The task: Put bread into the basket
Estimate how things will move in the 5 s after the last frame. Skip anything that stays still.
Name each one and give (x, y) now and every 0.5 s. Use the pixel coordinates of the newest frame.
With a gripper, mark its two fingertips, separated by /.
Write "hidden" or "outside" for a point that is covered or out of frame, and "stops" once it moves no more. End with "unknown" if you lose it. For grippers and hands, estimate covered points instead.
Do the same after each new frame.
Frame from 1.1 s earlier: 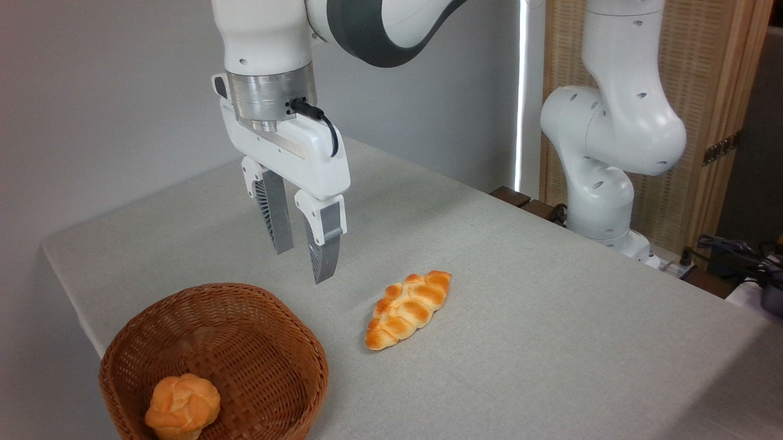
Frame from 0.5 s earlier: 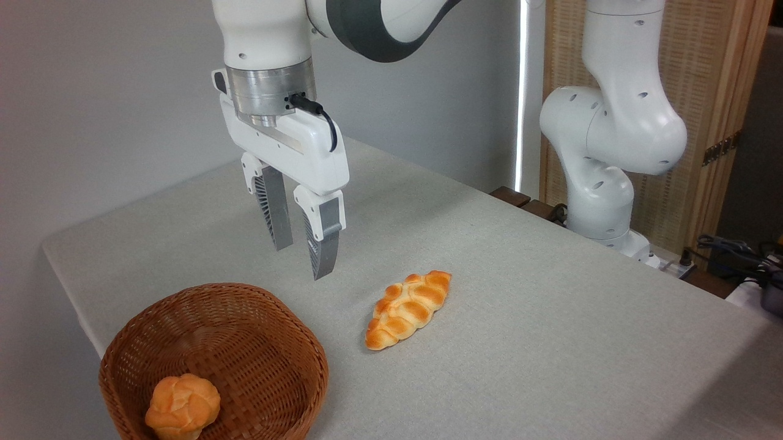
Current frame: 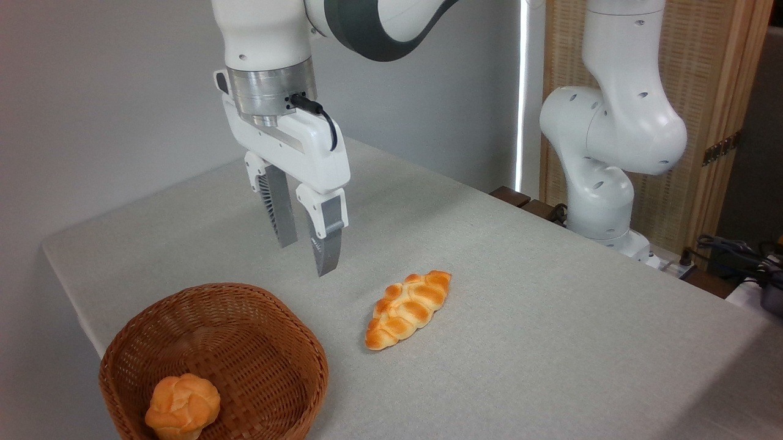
long braided bread: (407, 309) (407, 309) (406, 308) (399, 303) (398, 302) (398, 302) (397, 302) (397, 300) (350, 289) (291, 275) (215, 307)
robot gripper: (289, 244)/(328, 273) (348, 251)/(388, 276) (386, 285)/(431, 310) (378, 297)/(418, 324) (368, 298)/(406, 324) (357, 298)/(393, 325) (354, 301)/(388, 327) (358, 304)/(383, 324) (312, 287)/(333, 308) (253, 265)/(272, 287) (170, 284)/(190, 313)

